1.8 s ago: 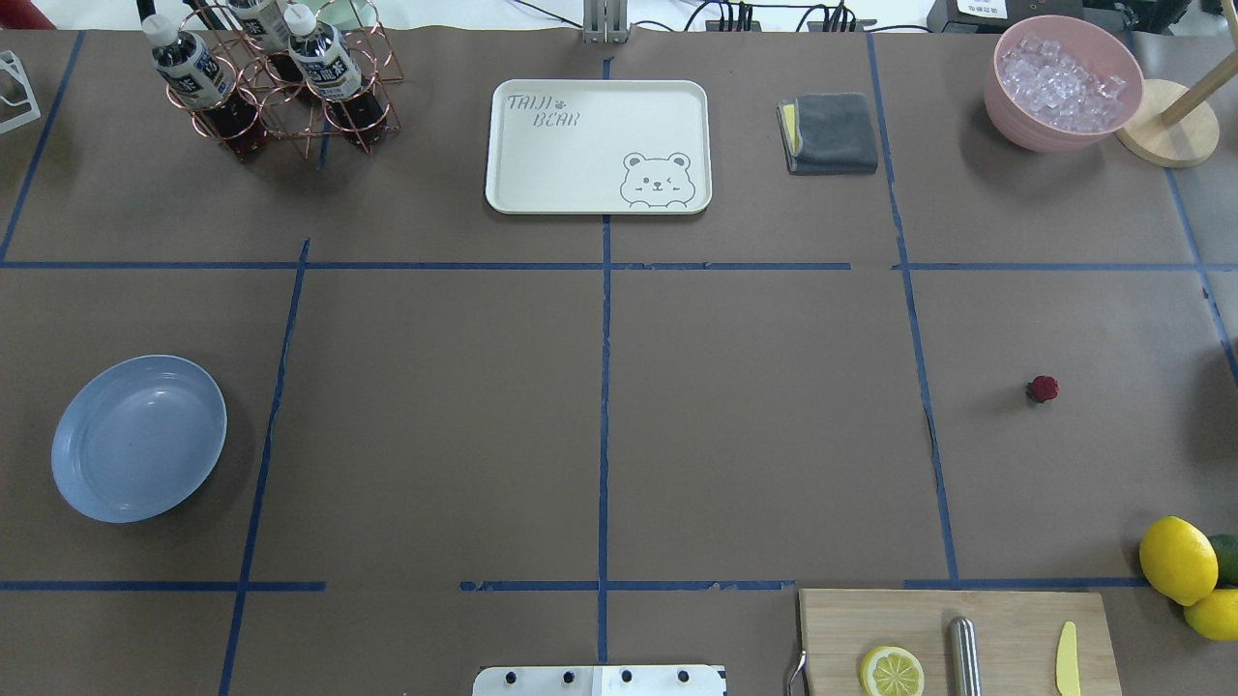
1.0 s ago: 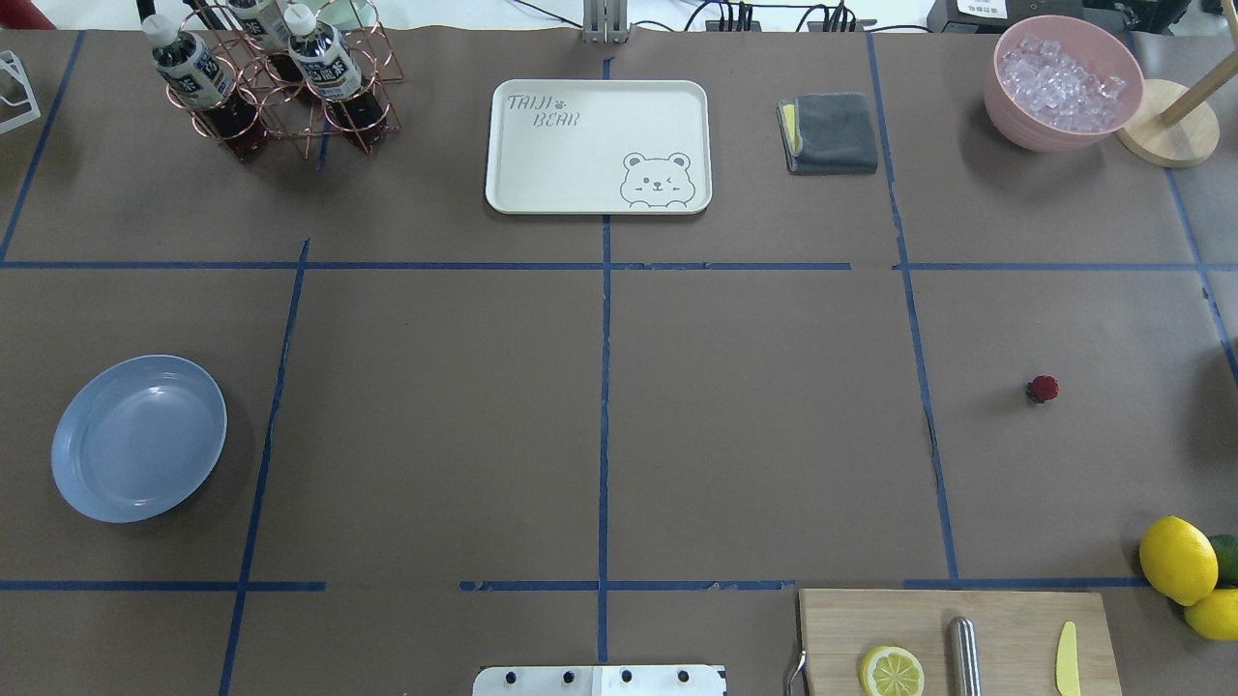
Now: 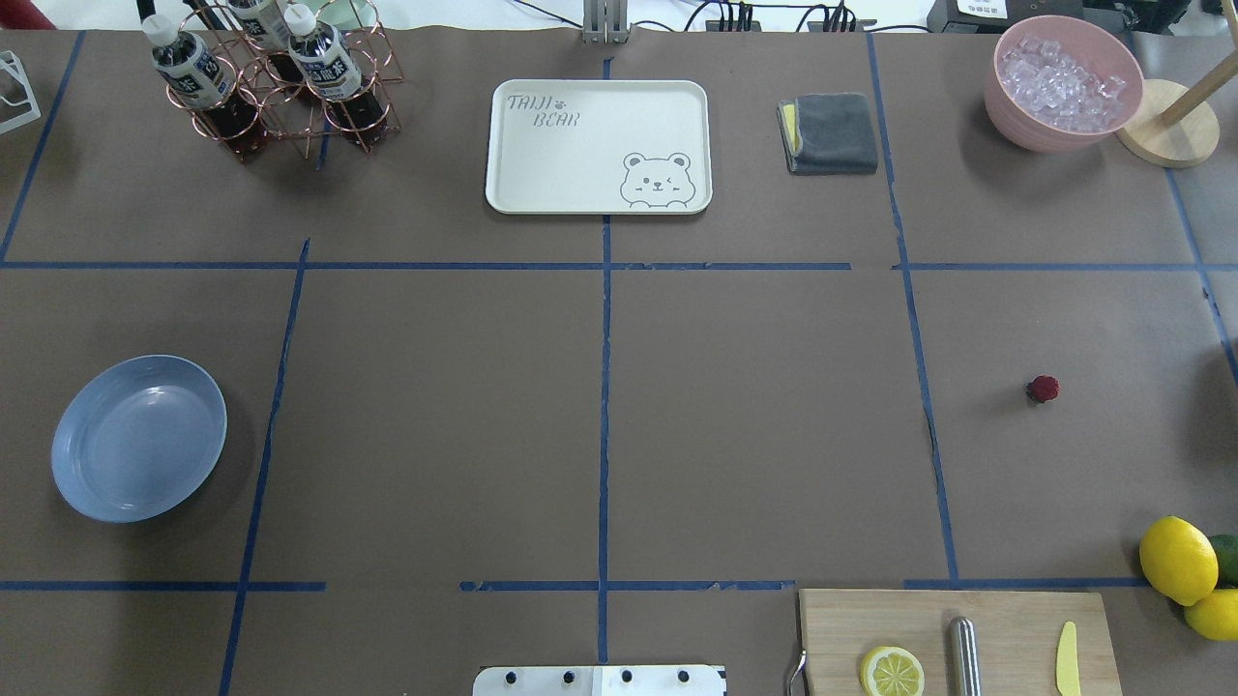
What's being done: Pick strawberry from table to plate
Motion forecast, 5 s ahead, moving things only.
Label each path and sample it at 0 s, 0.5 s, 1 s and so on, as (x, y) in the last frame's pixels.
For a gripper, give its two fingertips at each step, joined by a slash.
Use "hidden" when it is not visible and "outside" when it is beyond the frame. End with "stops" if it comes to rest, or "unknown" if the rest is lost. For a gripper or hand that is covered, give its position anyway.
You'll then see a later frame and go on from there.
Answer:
blue plate: (139, 437) (139, 437) (139, 437) (139, 437) (141, 437) (154, 437) (180, 419) (299, 313) (471, 306) (590, 378) (609, 404)
robot's left gripper: outside outside/(36, 396) (5, 416)/(67, 411) (29, 423)/(84, 418) (59, 426)/(85, 424) (72, 425)/(77, 425) (82, 413)/(85, 412) (229, 306)/(233, 305) (441, 340)/(445, 339) (518, 415)/(521, 413) (524, 438)/(541, 428)

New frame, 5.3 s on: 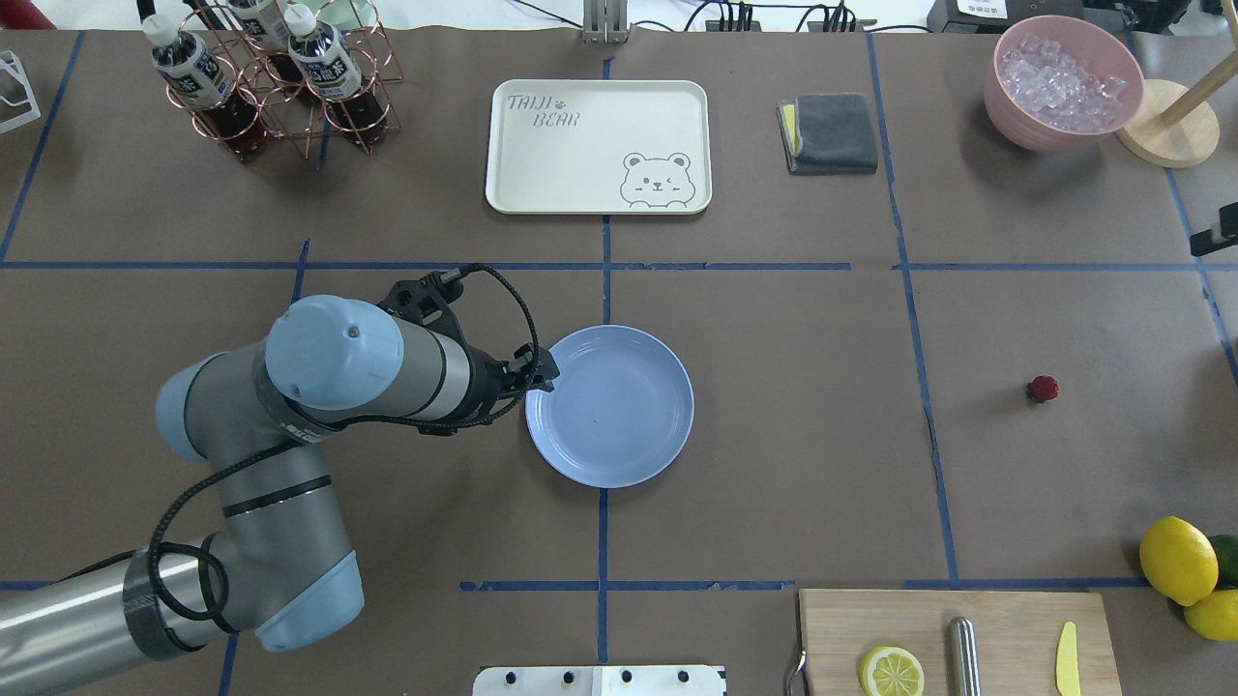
red strawberry: (1043, 389) (1043, 389) (1043, 389) (1043, 389) (1043, 389) hidden hidden (1019, 321) (906, 284) (736, 305) hidden
robot's left gripper: (493, 416)/(543, 390) (417, 335)/(491, 307) (342, 258)/(419, 233) (334, 253)/(412, 228) (327, 257)/(405, 232) (323, 259)/(401, 235) (321, 261)/(398, 237) (306, 247)/(385, 226) (217, 204)/(300, 201) (63, 160)/(151, 174) outside/(55, 180)
robot's right gripper: (1196, 248)/outside (1070, 311)/(1138, 319) (1026, 368)/(1092, 368) (1010, 383)/(1075, 381) (1012, 392)/(1067, 390) (1015, 394)/(1060, 392) (1026, 389)/(1049, 388) (1018, 347)/(1041, 346) (902, 276)/(925, 276) (722, 307)/(747, 308) (624, 377)/(649, 376)

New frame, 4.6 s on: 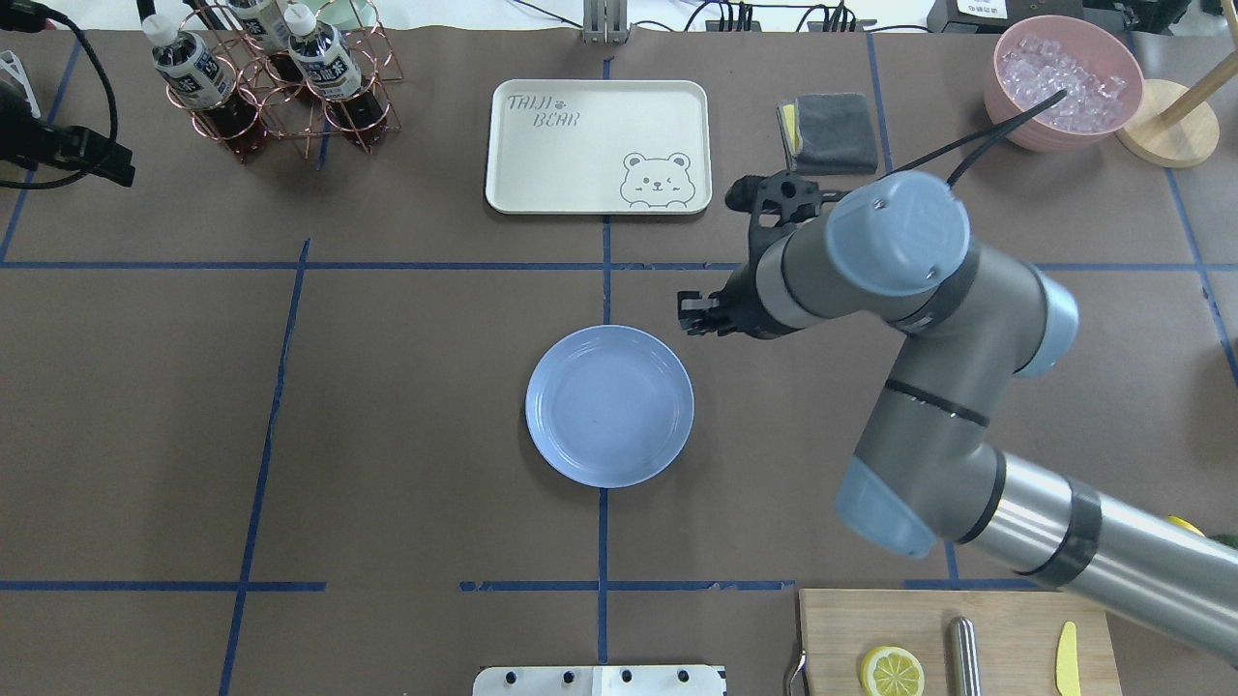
red strawberry: (696, 319) hidden hidden hidden hidden hidden (607, 396) stops
robot's left gripper: (36, 158)/(125, 174) outside/(42, 179) outside/(13, 171) outside/(8, 170) outside/(6, 168) outside/(5, 169) outside outside outside outside outside
robot's right gripper: (693, 325)/(719, 325) (610, 384)/(636, 382) (597, 395)/(622, 393) (597, 401)/(622, 399) (581, 407)/(637, 402) (586, 385)/(661, 380) (710, 299)/(794, 290) (956, 228)/(1040, 206) (1187, 234)/outside outside outside

